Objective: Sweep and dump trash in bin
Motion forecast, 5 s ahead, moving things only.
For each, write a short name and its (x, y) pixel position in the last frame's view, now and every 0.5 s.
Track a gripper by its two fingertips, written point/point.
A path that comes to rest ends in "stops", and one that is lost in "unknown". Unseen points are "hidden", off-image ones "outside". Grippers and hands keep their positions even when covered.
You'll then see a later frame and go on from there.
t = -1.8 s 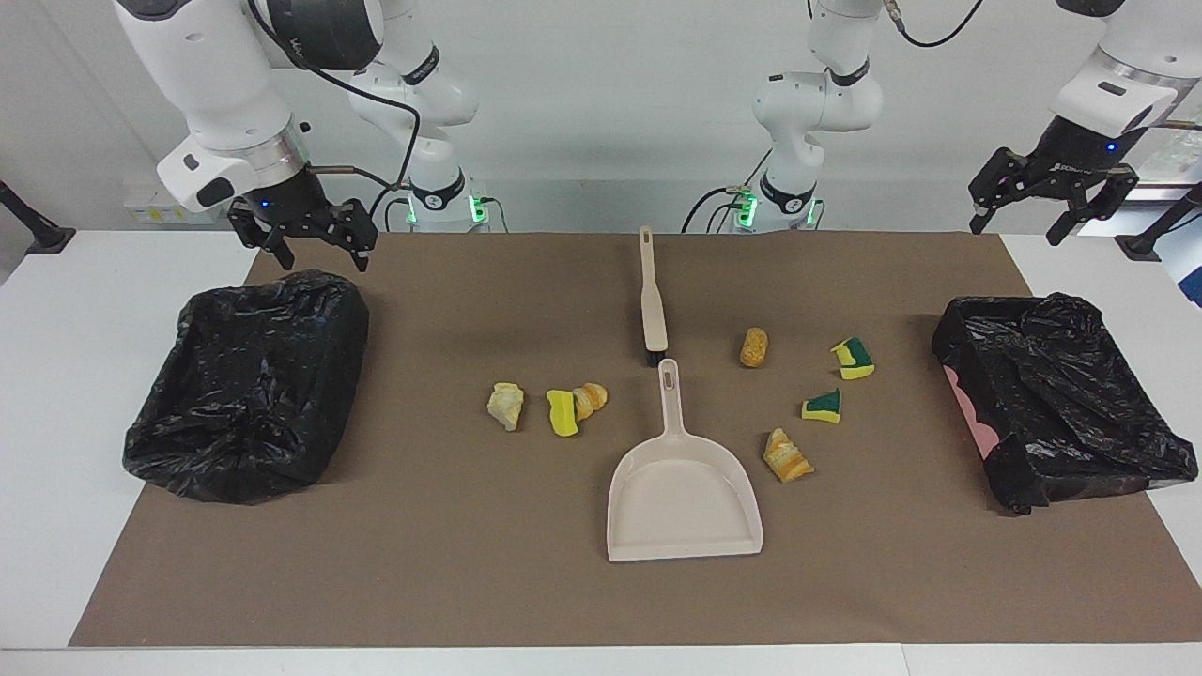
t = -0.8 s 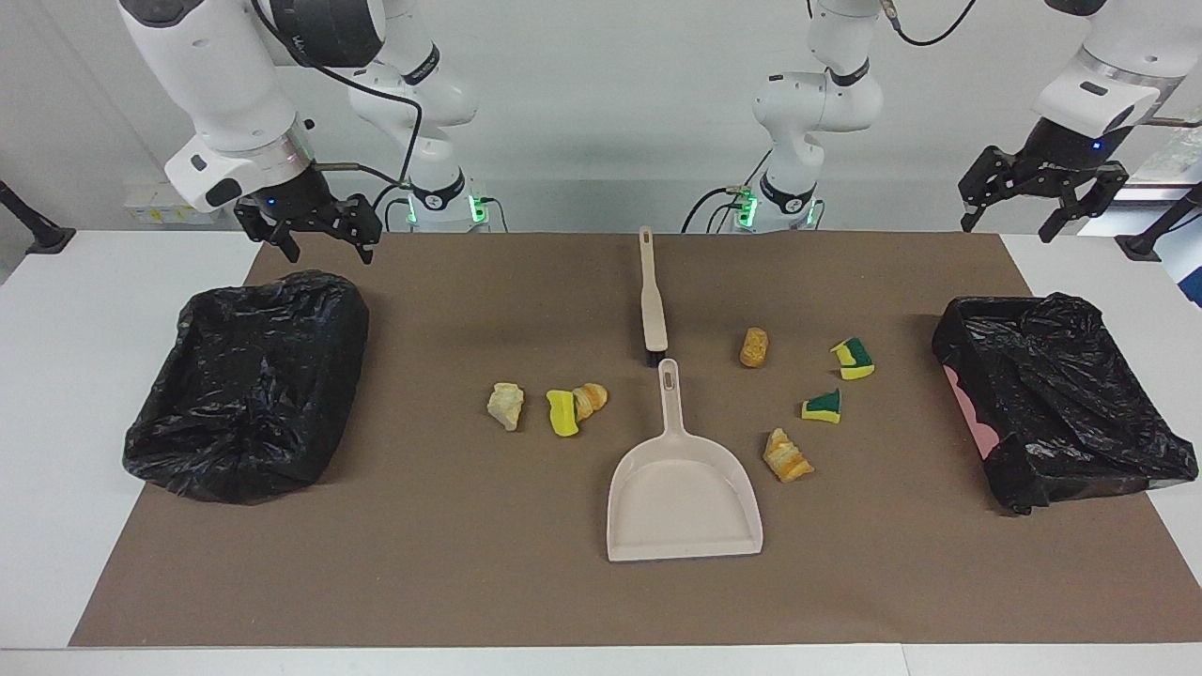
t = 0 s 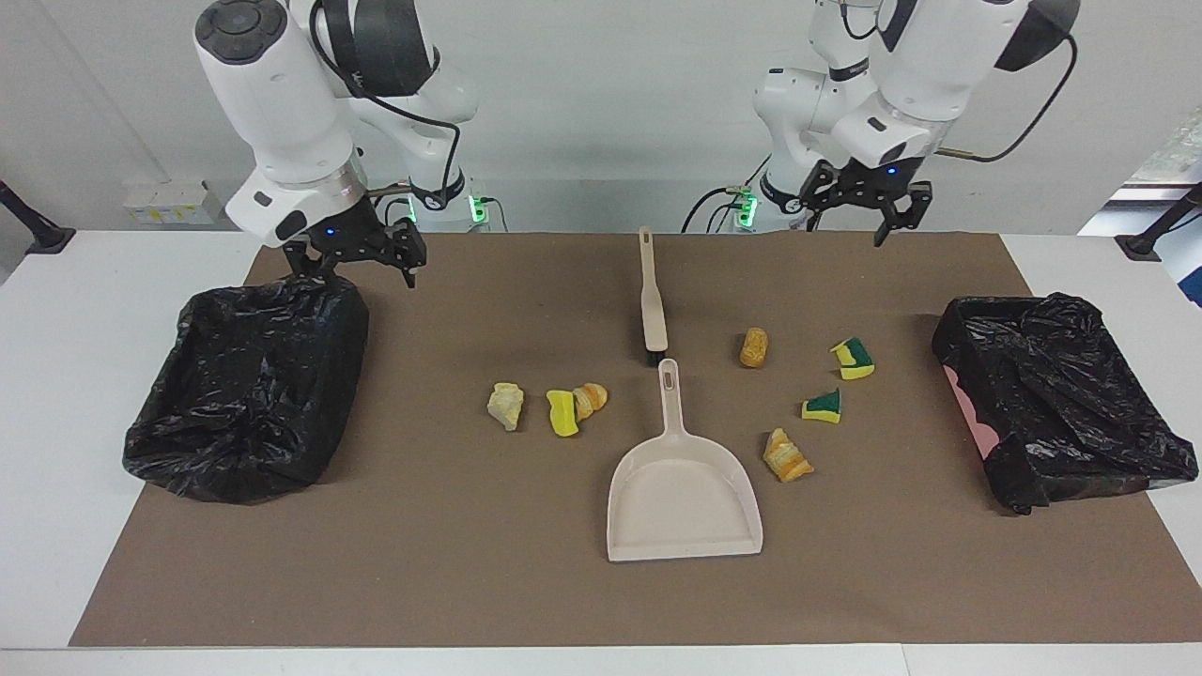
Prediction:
beige dustpan: (682, 484) (682, 484) (682, 484) (682, 484) (682, 484) (686, 491) (665, 486) (645, 465) (651, 416) (655, 390) (662, 384)
beige hand brush: (652, 300) (652, 300) (652, 300) hidden hidden hidden hidden (782, 335) (869, 338) (893, 333) (852, 332)
robot's left gripper: (812, 228)/(874, 242) (704, 238)/(758, 248) (656, 243)/(704, 252) (630, 251)/(674, 259) (629, 256)/(668, 262) (643, 263)/(655, 264) (670, 268)/(684, 269) (761, 285)/(775, 283) (851, 297)/(864, 294) (865, 293)/(878, 290) (830, 292)/(843, 289)
robot's right gripper: (342, 291)/(410, 285) (442, 350)/(505, 336) (557, 374)/(613, 358) (644, 409)/(697, 398) (655, 411)/(695, 402) (663, 412)/(682, 410) (638, 407)/(658, 403) (569, 395)/(585, 382) (569, 390)/(574, 373) (594, 378)/(594, 362) (595, 380)/(594, 364)

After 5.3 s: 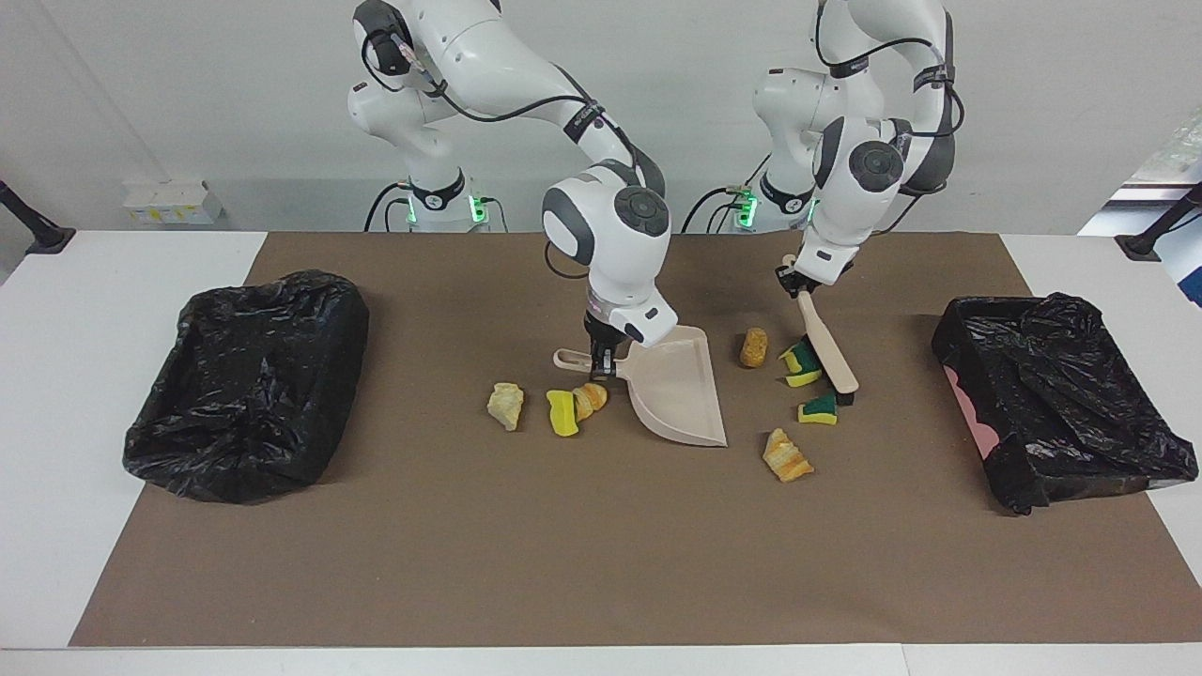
beige hand brush: (823, 334) (781, 342) (739, 349) (718, 361) (785, 377) (829, 421) (813, 437) (756, 403) (728, 376) (755, 351) (760, 332)
green and yellow sponge piece: (802, 364) (756, 376) (710, 389) (683, 391) (680, 392) (677, 393) (671, 393) (662, 381) (650, 360) (648, 354) (653, 351)
green and yellow sponge piece: (817, 407) (787, 422) (757, 437) (742, 449) (740, 452) (740, 453) (726, 439) (677, 399) (644, 380) (645, 375) (652, 372)
brown bread nugget: (753, 347) (742, 347) (731, 347) stops
large croissant piece: (785, 454) (781, 466) (778, 477) (778, 477) (778, 477) (778, 477) (761, 464) (705, 427) (669, 407) (673, 399) (683, 390)
robot's left gripper: (795, 296)/(808, 292) (755, 302)/(767, 299) (708, 312)/(719, 310) (692, 310)/(705, 311) (764, 321)/(778, 322) (837, 374)/(853, 377) (827, 386)/(841, 392) (776, 351)/(788, 360) (736, 327)/(749, 333) (741, 300)/(754, 297) (730, 293)/(742, 289)

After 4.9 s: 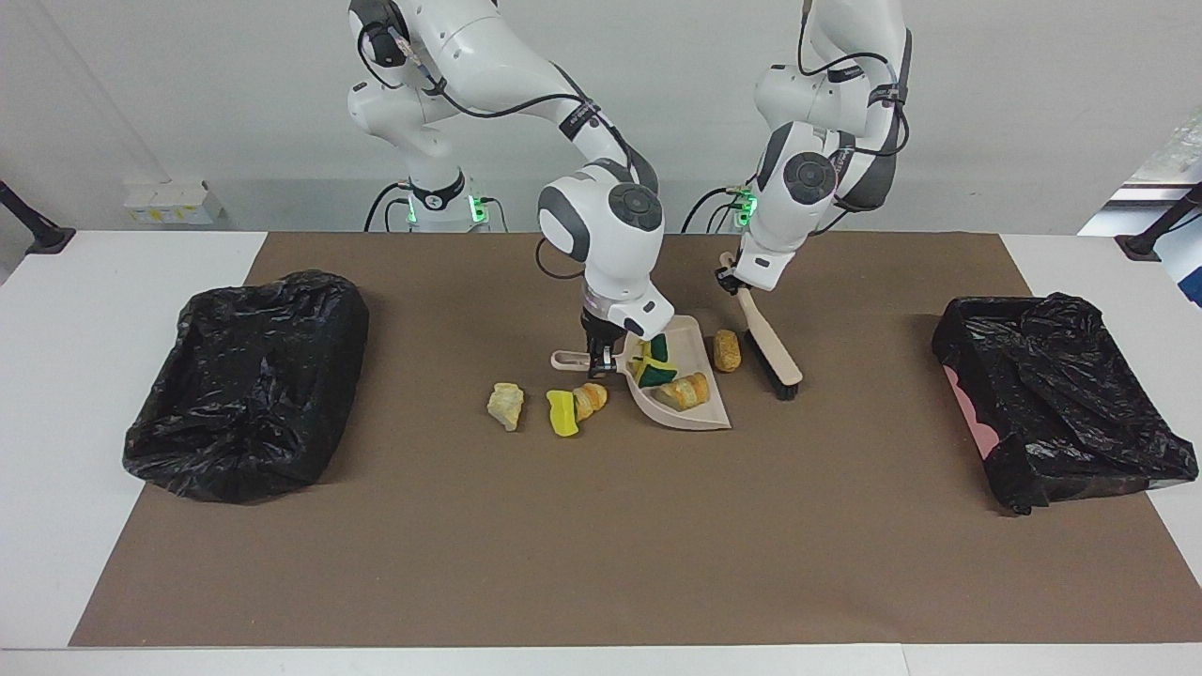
beige dustpan: (663, 372) (661, 370) (659, 379) (627, 387) (553, 397) (458, 413) (379, 399) (293, 369) (209, 340) (167, 321) (137, 294)
beige hand brush: (764, 332) (728, 329) (704, 330) (710, 316) (688, 286) (678, 270) stops
green and yellow sponge piece: (654, 351) (650, 349) (646, 359) (617, 366) (550, 374) (460, 386) (383, 371) (300, 342) (219, 315) (193, 308) (186, 299)
green and yellow sponge piece: (652, 372) (650, 370) (648, 381) (616, 389) (544, 399) (450, 413) (369, 399) (283, 368) (202, 341) (187, 342) (222, 346)
brown bread nugget: (727, 349) (702, 348) (673, 355) (644, 360) (577, 368) (488, 381) (412, 368) (333, 341) (260, 318) (262, 319) (293, 332)
large croissant piece: (684, 391) (680, 389) (676, 400) (647, 410) (576, 422) (480, 438) (397, 426) (310, 397) (231, 374) (215, 376) (213, 388)
robot's left gripper: (732, 293)/(743, 289) (700, 292)/(712, 290) (680, 288)/(693, 288) (691, 279)/(703, 277) (666, 242)/(678, 241) (658, 239)/(670, 237) (657, 242)/(678, 240) (662, 261)/(708, 261) (739, 260)/(795, 266) (823, 238)/(887, 249) (859, 237)/(926, 248)
robot's right gripper: (594, 377)/(591, 362) (591, 376)/(589, 361) (586, 385)/(585, 370) (549, 388)/(550, 373) (469, 400)/(471, 383) (364, 414)/(369, 396) (294, 399)/(301, 381) (179, 351)/(189, 333) (85, 315)/(95, 295) (41, 288)/(52, 269) (16, 242)/(29, 224)

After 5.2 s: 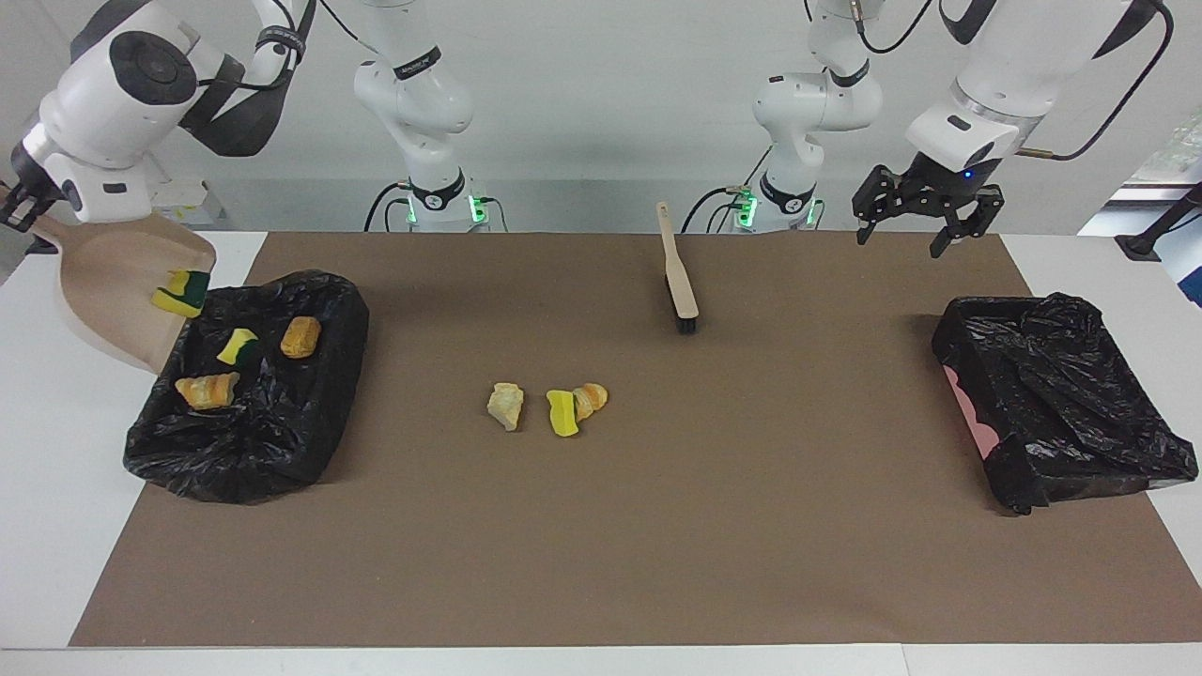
beige dustpan: (124, 282) (146, 278) (243, 308) (373, 354) (500, 403) (578, 420) (652, 424) (682, 426) stops
green and yellow sponge piece: (182, 293) hidden hidden (238, 321) stops
robot's left gripper: (866, 240)/(933, 251) (891, 240)/(960, 249) (891, 240)/(960, 249) (891, 240)/(959, 249) (891, 240)/(960, 249) (891, 240)/(960, 249) (891, 240)/(960, 249) (900, 241)/(968, 249) (902, 255)/(970, 263) (817, 312)/(882, 323) (754, 331)/(815, 340)
robot's right gripper: (5, 223)/(18, 206) outside/(9, 182) (129, 261)/(141, 244) (289, 322)/(301, 307) (431, 352)/(446, 340) (528, 344)/(546, 338) (630, 348)/(648, 347) (661, 354)/(684, 352) (638, 330)/(690, 328) (664, 268)/(710, 263) (651, 237)/(685, 233)

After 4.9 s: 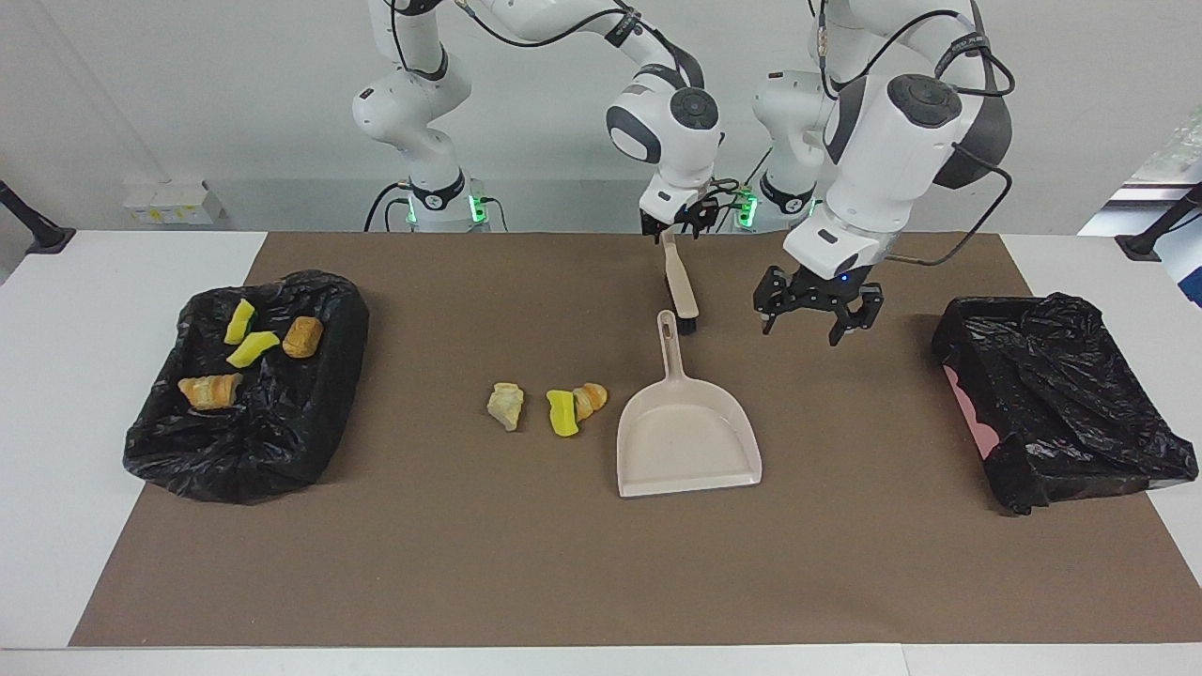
beige dustpan: (687, 428) (687, 428) (684, 428) (678, 428) (705, 449) (731, 468) (718, 457) (702, 438) (703, 425) (699, 408) (700, 402)
beige hand brush: (678, 270) (678, 270) (672, 269) (659, 267) (629, 272) (577, 299) (502, 352) (457, 379) (493, 380) (549, 374) (613, 374)
pale yellow chunk: (505, 404) (505, 404) (505, 404) (505, 404) (505, 404) (505, 404) (505, 404) (505, 404) (522, 401) (574, 393) hidden
yellow sponge with green backing: (562, 411) (562, 411) (562, 411) (562, 411) (562, 411) (562, 411) (562, 411) (562, 411) (570, 411) (600, 410) (646, 411)
small croissant piece: (590, 398) (590, 398) (590, 398) (590, 398) (590, 398) (590, 398) (590, 398) (590, 398) (598, 398) (629, 396) (674, 389)
robot's left gripper: (768, 331)/(830, 341) (688, 340)/(744, 346) (649, 347)/(699, 352) (659, 347)/(687, 349) (685, 362)/(703, 363) (733, 377)/(751, 380) (756, 374)/(772, 383) (762, 370)/(775, 382) (776, 372)/(786, 385) (772, 360)/(781, 374) (775, 356)/(783, 370)
robot's right gripper: (656, 241)/(693, 236) (653, 235)/(682, 233) (658, 240)/(683, 239) (655, 242)/(667, 242) (628, 233)/(640, 234) (572, 253)/(585, 255) (491, 306)/(505, 306) (447, 331)/(460, 331) (480, 331)/(493, 330) (537, 327)/(550, 327) (595, 330)/(608, 329)

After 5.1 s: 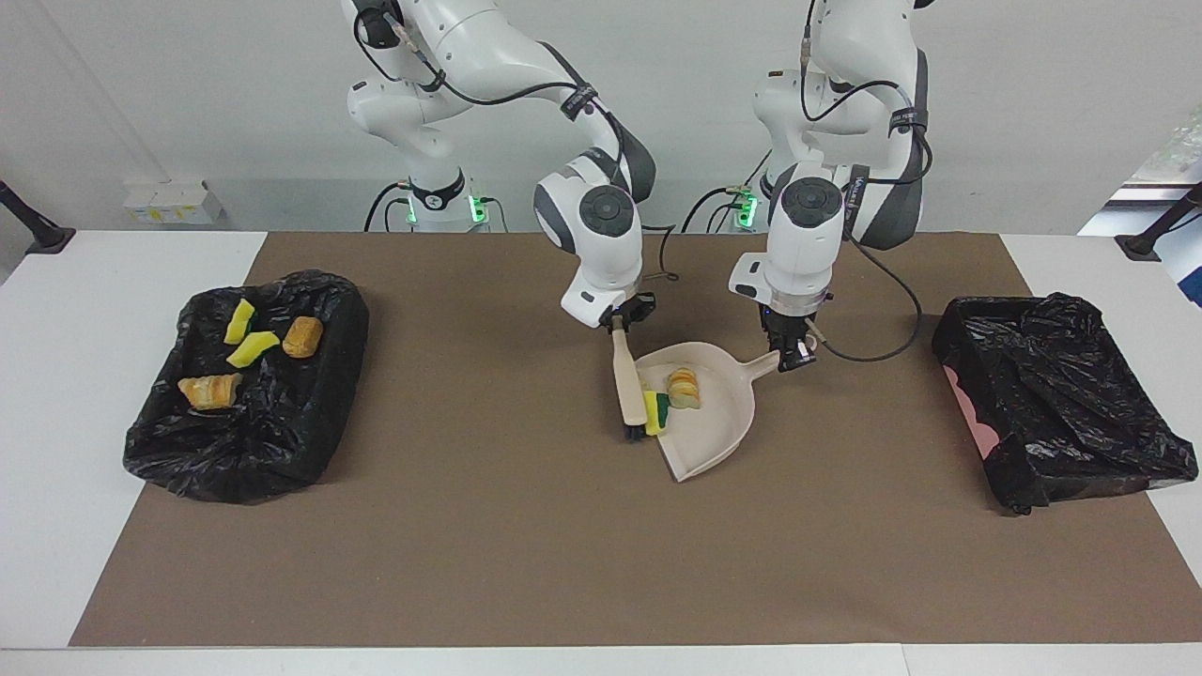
beige dustpan: (701, 402) (701, 400) (715, 396) (738, 395) (826, 375) (942, 348) (1051, 335) (1105, 331) (1132, 334) (1154, 321) (1168, 310)
beige hand brush: (625, 374) (673, 373) (657, 370) (623, 365) (648, 322) (660, 298) (650, 291) stops
pale yellow chunk: hidden (699, 398) (699, 394) (715, 393) (803, 375) (920, 349) (1030, 337) (1063, 340) (1047, 354) stops
yellow sponge with green backing: (655, 411) (726, 416) (742, 410) (765, 412) (860, 388) (981, 355) (1090, 333) (1119, 331) (1087, 341) (1079, 335) (997, 327)
small croissant piece: (684, 387) (713, 377) (724, 376) (747, 376) (831, 354) (933, 322) (1027, 309) (1065, 310) (1050, 323) (1040, 326) (1044, 330)
robot's left gripper: (775, 356)/(784, 370) (779, 357)/(787, 371) (796, 360)/(803, 374) (824, 364)/(831, 379) (917, 332)/(927, 346) (1022, 291)/(1038, 304) (1110, 262)/(1131, 273) (1186, 250)/outside outside outside outside
robot's right gripper: (609, 331)/(622, 329) (657, 331)/(670, 328) (633, 324)/(647, 322) (604, 316)/(618, 314) (633, 273)/(646, 272) (648, 260)/(660, 259) (637, 260)/(670, 259) (610, 274)/(660, 272) (542, 296)/(598, 293) (446, 318)/(508, 313) (358, 324)/(424, 323)

